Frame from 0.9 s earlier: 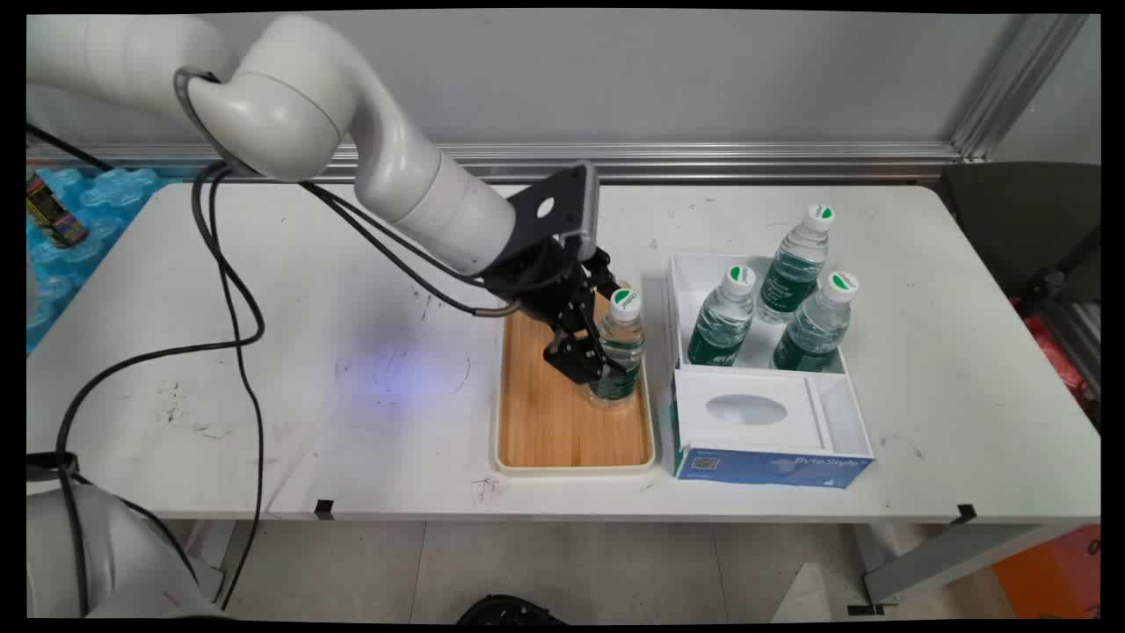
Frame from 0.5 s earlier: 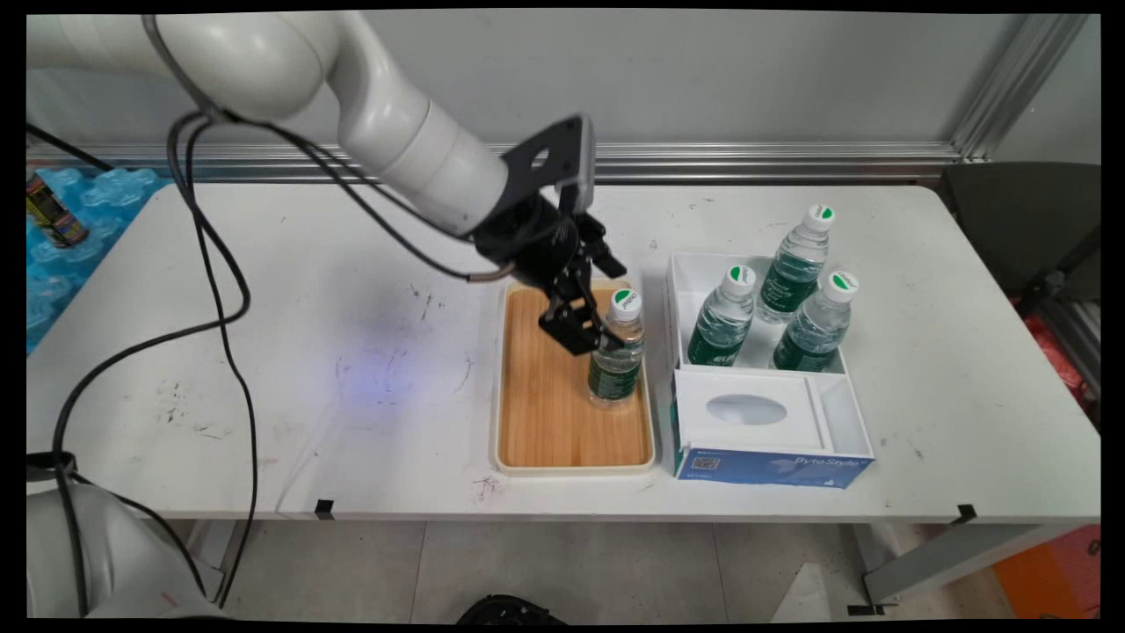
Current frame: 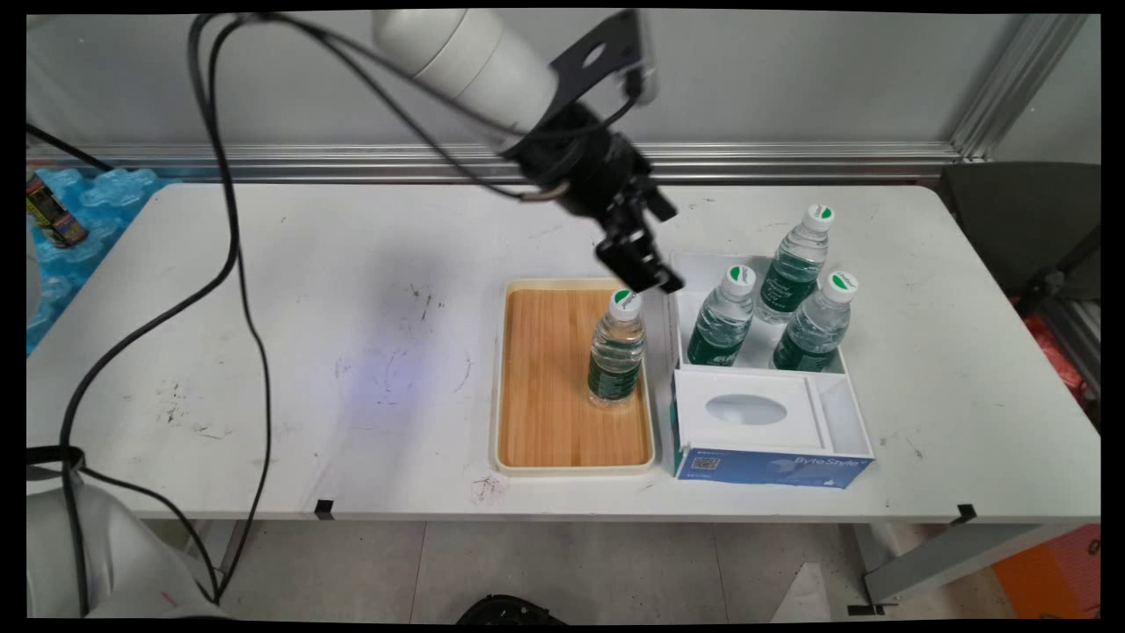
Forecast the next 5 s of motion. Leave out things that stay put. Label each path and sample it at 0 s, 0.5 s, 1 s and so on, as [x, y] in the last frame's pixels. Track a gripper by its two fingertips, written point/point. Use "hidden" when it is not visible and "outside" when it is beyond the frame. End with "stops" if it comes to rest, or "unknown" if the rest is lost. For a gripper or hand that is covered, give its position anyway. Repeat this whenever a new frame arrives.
water bottle with green label: [721, 322] [721, 322] [721, 322] [721, 322] [722, 322] [722, 315] [720, 267] [700, 224] [641, 223] [603, 236] [605, 255]
black robot gripper: [678, 287]/[673, 213] [728, 287]/[716, 214] [737, 311]/[724, 242] [741, 326]/[728, 260] [744, 325]/[735, 287] [744, 317]/[735, 280] [741, 264]/[733, 226] [721, 220]/[713, 180] [658, 219]/[654, 179] [617, 233]/[615, 194] [617, 251]/[613, 215]

